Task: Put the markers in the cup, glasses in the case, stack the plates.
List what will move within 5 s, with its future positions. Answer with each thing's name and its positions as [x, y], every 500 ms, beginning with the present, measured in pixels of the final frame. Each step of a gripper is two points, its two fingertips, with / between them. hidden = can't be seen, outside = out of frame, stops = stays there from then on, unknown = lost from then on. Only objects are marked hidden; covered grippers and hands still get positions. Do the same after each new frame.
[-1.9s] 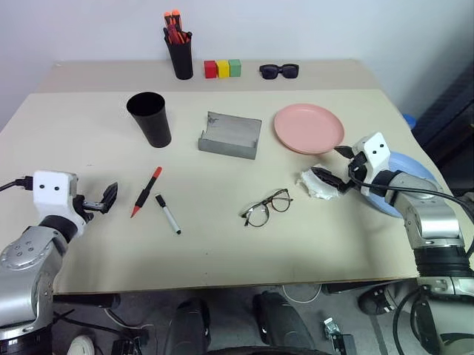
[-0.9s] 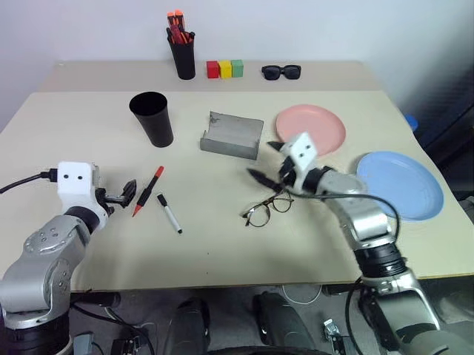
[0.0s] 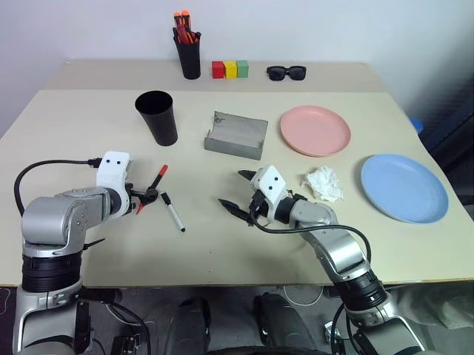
red and black marker: [152, 189] [141, 167] [115, 76] [141, 69] [162, 103] [168, 115] [164, 119] [164, 119] [164, 119] [164, 119] hidden
left gripper: [157, 192]/[153, 190] [143, 169]/[139, 169] [123, 87]/[118, 86] [147, 82]/[141, 81] [161, 82]/[140, 83] [150, 87]/[121, 90] [176, 174]/[150, 176] [169, 200]/[162, 203] [134, 109]/[128, 110] [136, 80]/[130, 80] [153, 89]/[147, 89]
right gripper: [218, 199]/[238, 172] [216, 195]/[236, 167] [200, 158]/[226, 131] [202, 148]/[231, 124] [202, 148]/[231, 124] [213, 159]/[237, 132] [233, 187]/[249, 157] [229, 186]/[244, 155] [220, 159]/[243, 134] [200, 154]/[226, 131] [197, 152]/[224, 129]

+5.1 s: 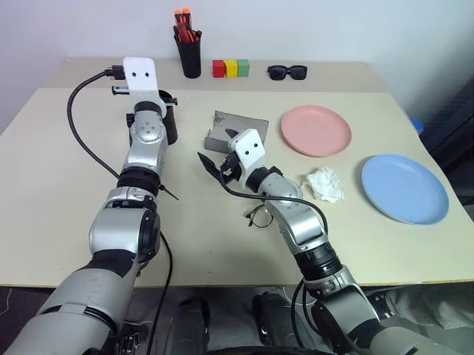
gray glasses case: [238, 136] [238, 136] [239, 136] [240, 140] [239, 148] [238, 157] [238, 157] [239, 159] [236, 172] [228, 178] [229, 178]
left gripper: [157, 92]/[151, 92] [180, 63]/[167, 61] [214, 108]/[201, 99] [233, 154]/[222, 145] [227, 170]/[221, 162] [222, 186]/[220, 180] [231, 182]/[225, 169] [233, 180]/[227, 166] [229, 190]/[226, 184] [218, 198]/[215, 192] [211, 208]/[206, 198]
right gripper: [197, 152]/[225, 129] [221, 150]/[247, 125] [246, 167]/[268, 141] [259, 190]/[279, 162] [259, 191]/[280, 164] [260, 192]/[281, 165] [264, 197]/[284, 169] [274, 206]/[293, 177] [278, 204]/[298, 177] [280, 204]/[294, 170] [278, 209]/[286, 176]

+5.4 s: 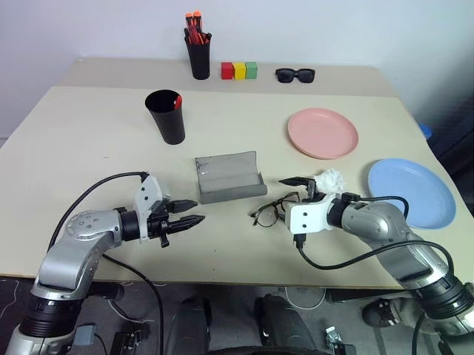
gray glasses case: [230, 177] [227, 177] [227, 177] [227, 177] [225, 178] [226, 178] [229, 178] [227, 178] [228, 182] [231, 191] [231, 191]
round-framed eyeglasses: [276, 209] [274, 207] [265, 177] [211, 168] [227, 173] [230, 183] [233, 185] [232, 185] [231, 185] hidden hidden
left gripper: [205, 217]/[199, 203] [207, 213]/[199, 200] [195, 203]/[185, 193] [177, 206]/[165, 197] [178, 204]/[165, 195] [180, 198]/[168, 189] [178, 178]/[172, 175] [204, 143]/[200, 141] [220, 156]/[216, 152] [221, 179]/[218, 176] [222, 169]/[219, 167]
right gripper: [277, 214]/[278, 180] [274, 207]/[274, 191] [266, 173]/[266, 168] [218, 172]/[220, 166] [229, 178]/[232, 172] [226, 183]/[234, 172] [231, 179]/[241, 155] [268, 195]/[280, 170] [278, 208]/[293, 185] [283, 189]/[296, 167] [307, 154]/[312, 137]

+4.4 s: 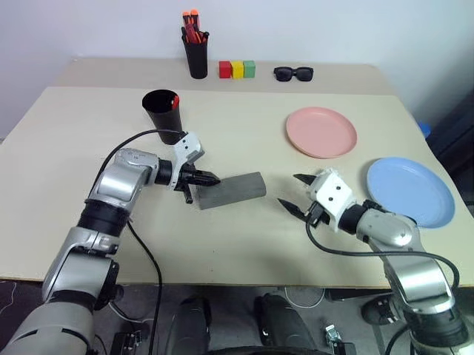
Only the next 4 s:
pink plate: [321, 132] [321, 132] [321, 132] [358, 155] [395, 177] [409, 187] stops
crumpled white tissue: [329, 186] [329, 186] [329, 186] [326, 185] [324, 185] [323, 184] [325, 180] [356, 179] [404, 191]
left gripper: [221, 181]/[218, 178] [222, 169]/[219, 166] [220, 169]/[217, 167] [230, 167]/[227, 165] [240, 164]/[236, 162] [242, 165]/[238, 163] [241, 167]/[237, 165] [245, 167]/[241, 165] [249, 166]/[245, 163]
right gripper: [278, 198]/[293, 175] [306, 154]/[312, 134] [311, 155]/[313, 149] [346, 168]/[349, 161] [381, 182]/[384, 173] [353, 195]/[365, 177] [316, 193]/[331, 176] [355, 184]/[361, 176] [390, 194]/[413, 171]

